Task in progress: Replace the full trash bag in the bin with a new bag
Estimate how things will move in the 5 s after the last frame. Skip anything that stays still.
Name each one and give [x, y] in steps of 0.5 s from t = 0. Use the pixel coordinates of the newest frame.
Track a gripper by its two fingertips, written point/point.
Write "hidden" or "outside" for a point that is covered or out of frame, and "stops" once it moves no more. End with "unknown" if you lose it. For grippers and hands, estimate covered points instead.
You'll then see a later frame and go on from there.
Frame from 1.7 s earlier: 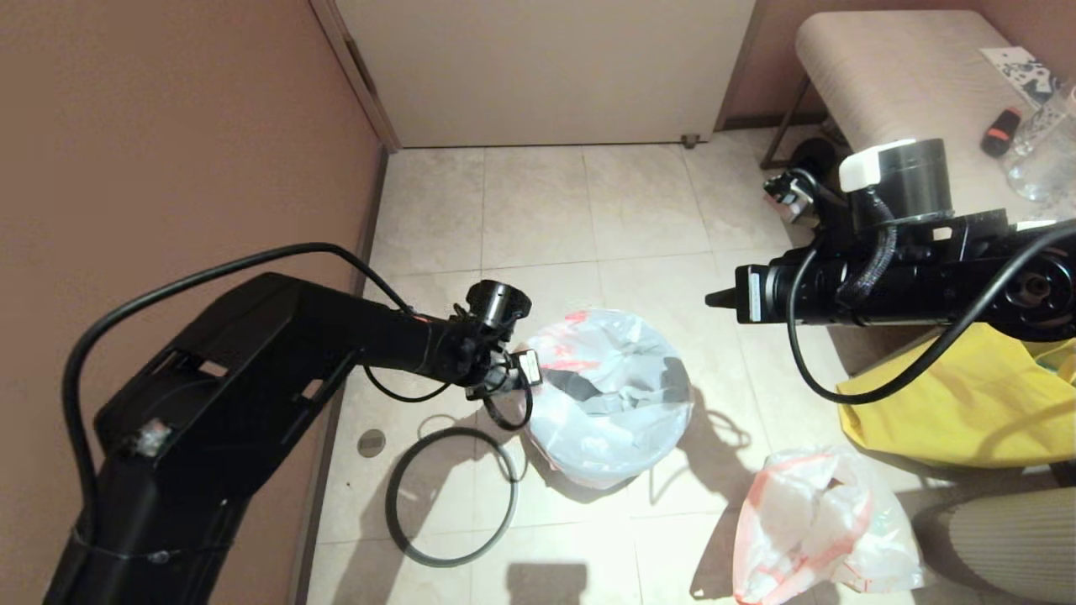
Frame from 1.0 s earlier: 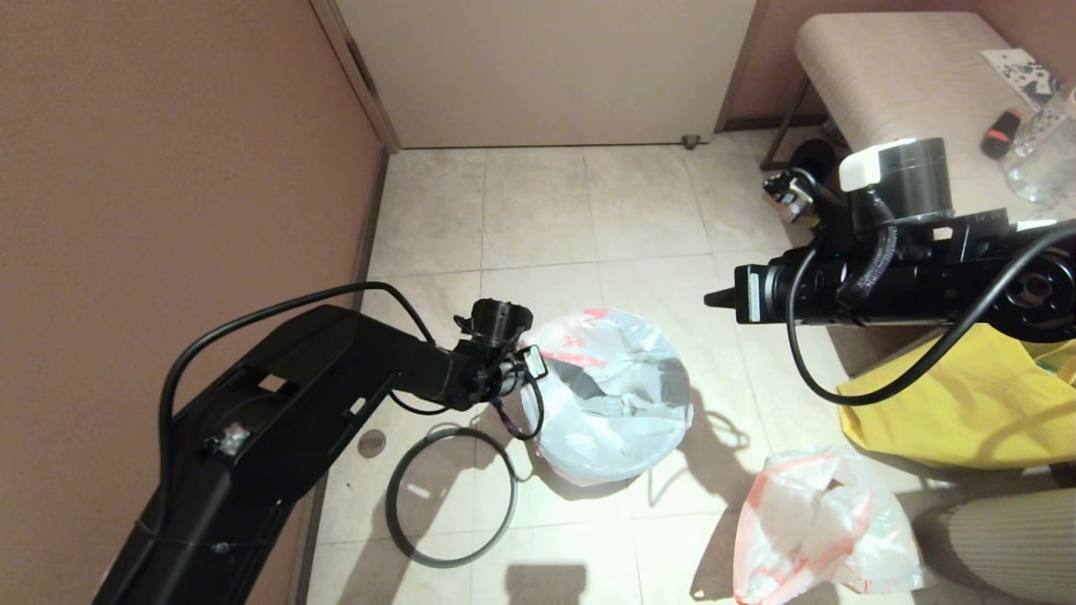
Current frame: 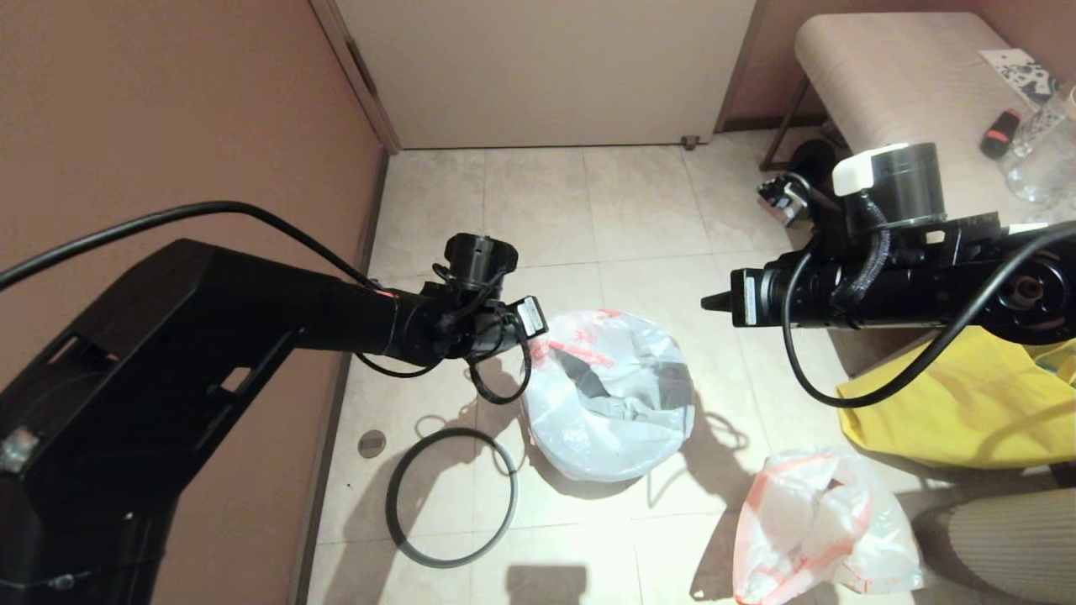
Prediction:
robot's left gripper: [525, 329]/[526, 329] [530, 343]/[531, 343] [499, 337]/[500, 336] [476, 417]/[477, 417] [474, 415]/[475, 414] [472, 440]/[473, 439] [466, 480]/[467, 480] [480, 495]/[481, 496] [492, 479]/[503, 485] [502, 470]/[532, 491] [492, 478]/[528, 502]
robot's right gripper: [704, 301]/[705, 301] [699, 301]/[701, 301] [674, 335]/[675, 335] [724, 392]/[725, 392] [771, 437]/[772, 437] [776, 460]/[777, 461] [771, 468]/[771, 469] stops

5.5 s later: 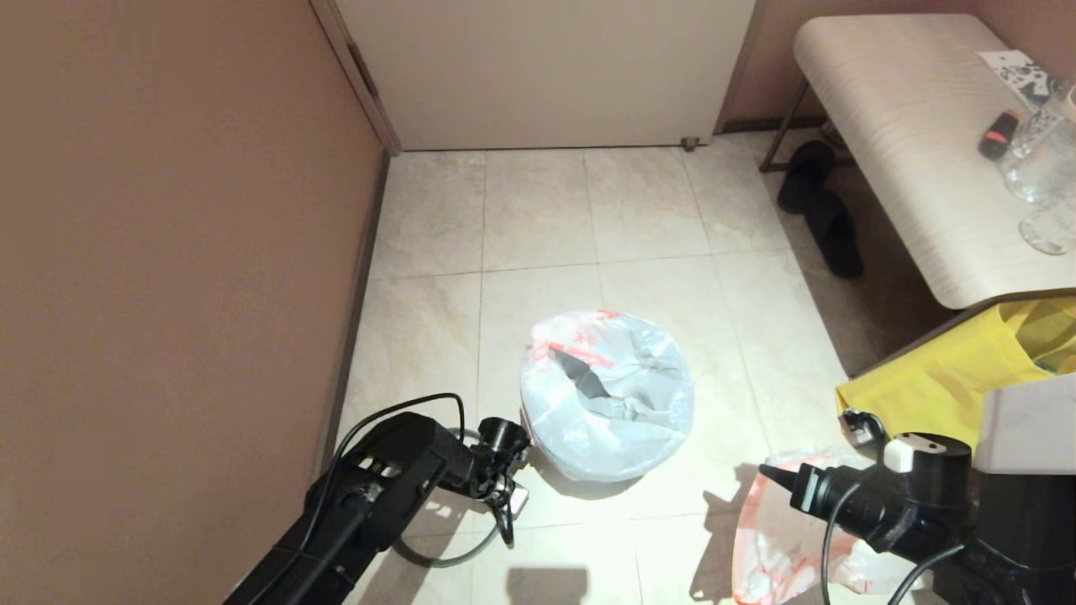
gray bin retaining ring: [446, 497] [435, 458] [427, 405] [448, 334] [547, 321] [591, 336] [599, 370] [596, 388] [588, 392] [579, 390] [578, 390]
robot's left gripper: [500, 493]/[512, 501] [492, 485]/[495, 487] [462, 418]/[466, 419] [487, 334]/[491, 336] [593, 319]/[597, 322] [643, 387]/[647, 391] [658, 424]/[662, 428] [649, 436]/[655, 442] [645, 406]/[681, 443] [604, 344]/[662, 380] [528, 341]/[574, 350]
robot's right gripper: [763, 472]/[764, 473] [762, 472]/[763, 472] [763, 475]/[764, 476] [763, 477]/[764, 478] [777, 469]/[778, 470] [807, 442]/[808, 443] [809, 440]/[810, 440] [808, 440]/[809, 440] [807, 440]/[808, 441] [803, 442]/[803, 442] [788, 456]/[789, 456]

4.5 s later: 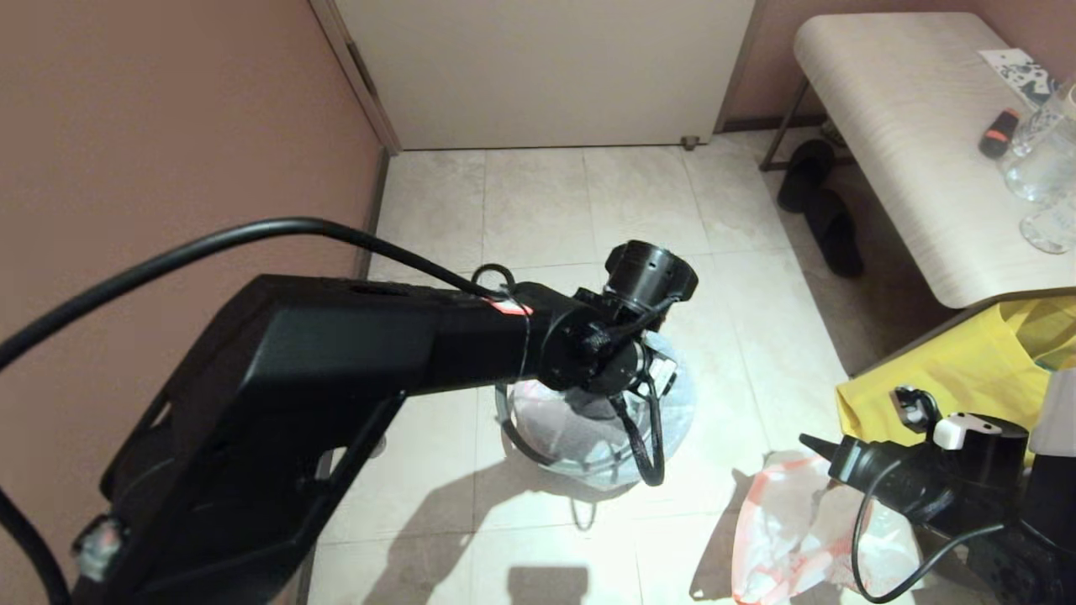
gray bin retaining ring: [578, 390] [578, 390] [578, 390] [578, 390] [578, 390] [581, 389] [584, 389] [588, 387] [605, 382] [597, 395] [575, 382]
robot's left gripper: [597, 340]/[657, 375] [525, 340]/[568, 347] [485, 315]/[486, 315] [470, 285]/[471, 285] [435, 275]/[437, 275] [420, 263]/[421, 263] [415, 260]/[416, 261] stops
robot's right gripper: [802, 442]/[803, 442] [787, 457]/[788, 457] [760, 426]/[761, 426] [690, 340]/[692, 340] [658, 359]/[684, 354] [637, 374]/[688, 363] [654, 370]/[662, 368] [666, 360]/[672, 359] [687, 358]/[693, 357] [678, 378]/[685, 377] [654, 360]/[662, 359]

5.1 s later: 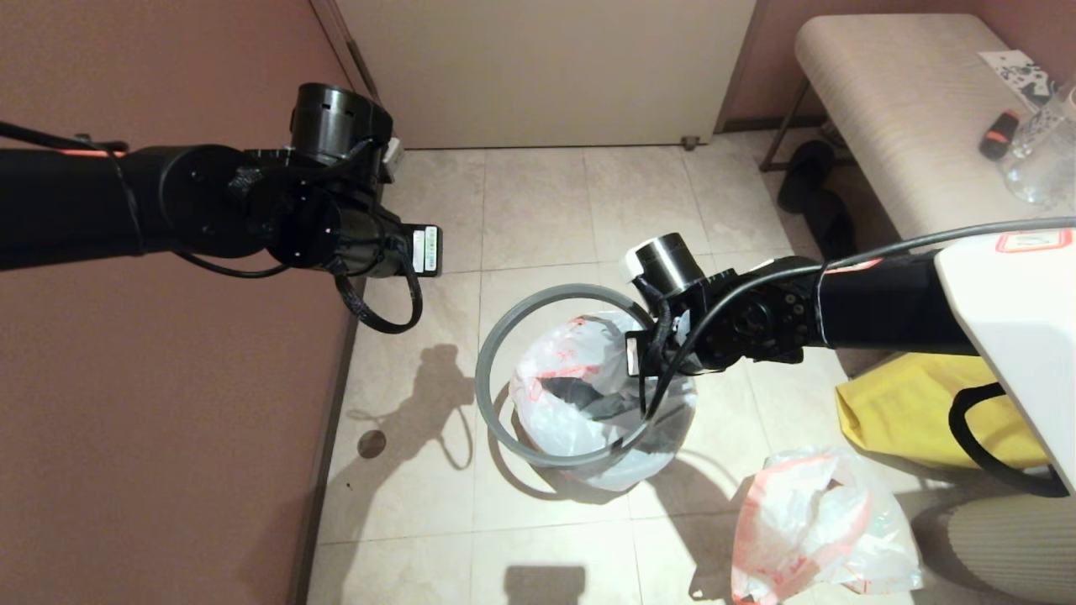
gray bin retaining ring: [568, 376] [596, 374] [602, 388] stops
robot's right gripper: [655, 354]/[663, 354] [679, 354]/[686, 354] [686, 371]/[693, 371] [685, 380]/[692, 380] [682, 385]/[688, 384] [682, 379]/[688, 379] [690, 378]/[697, 378] [689, 381]/[696, 381] [684, 383]/[690, 383] [680, 388]/[687, 387] [677, 390]/[683, 390]

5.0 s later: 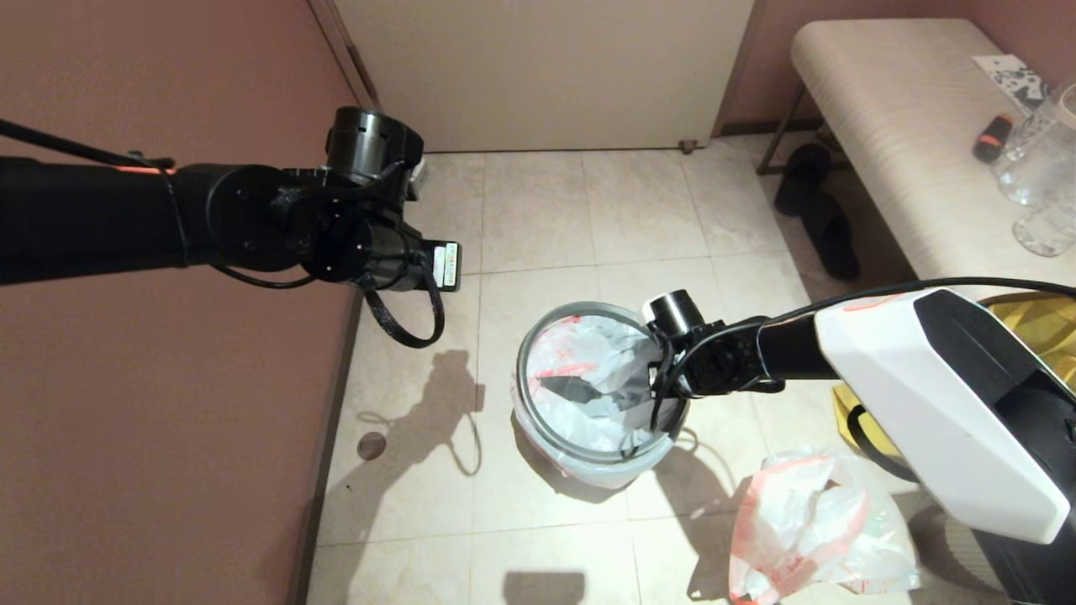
robot's left gripper: [430, 271]/[431, 272] [426, 267]/[427, 267] [425, 266]/[426, 266] [426, 266]/[428, 266] [428, 267]/[429, 267] [431, 269]/[433, 269] [430, 269]/[431, 269] [434, 274]/[435, 274] [439, 297]/[441, 297] [468, 343]/[469, 344] [505, 380]/[506, 380]
robot's right gripper: [677, 390]/[683, 390] [682, 382]/[689, 382] [684, 379]/[691, 378] [666, 380]/[710, 377] [670, 379]/[709, 376] [683, 378]/[687, 378] [685, 381]/[689, 381] [680, 393]/[683, 393] stops

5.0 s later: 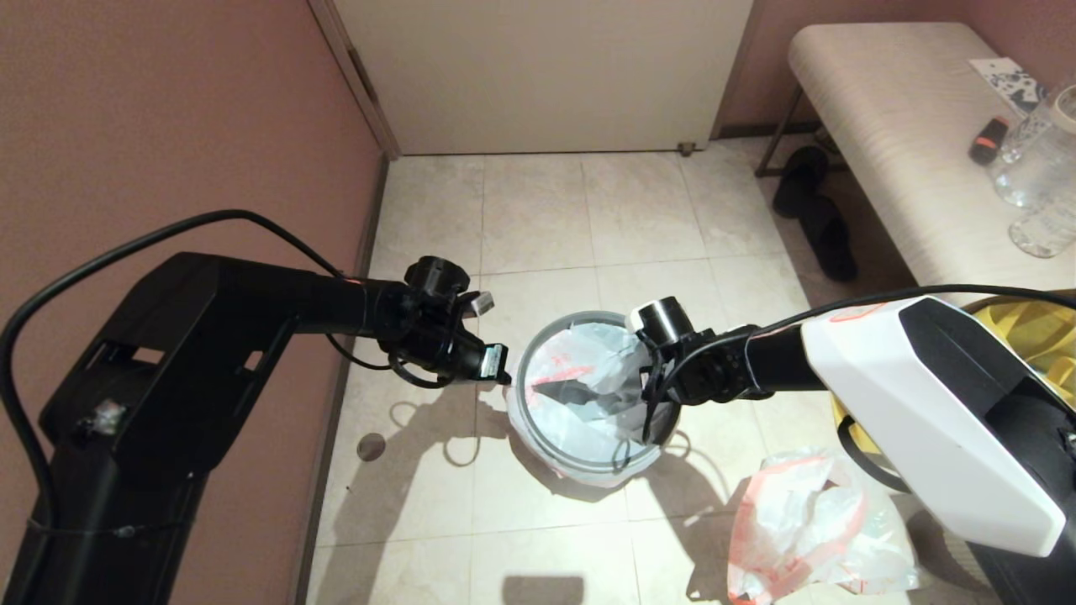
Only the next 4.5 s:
robot's left gripper: [505, 380]/[506, 380] [510, 379]/[511, 379] [516, 387]/[516, 387] [526, 409]/[527, 409] [521, 412]/[522, 412] [520, 405]/[520, 405] [524, 387]/[525, 387] stops
robot's right gripper: [676, 398]/[680, 397] [675, 401]/[679, 400] [674, 404]/[678, 403] [673, 405]/[677, 405] [663, 408]/[684, 404] [659, 395]/[708, 388] [661, 378]/[727, 375] [658, 379]/[695, 385] [657, 395]/[658, 395] [667, 400]/[668, 401]

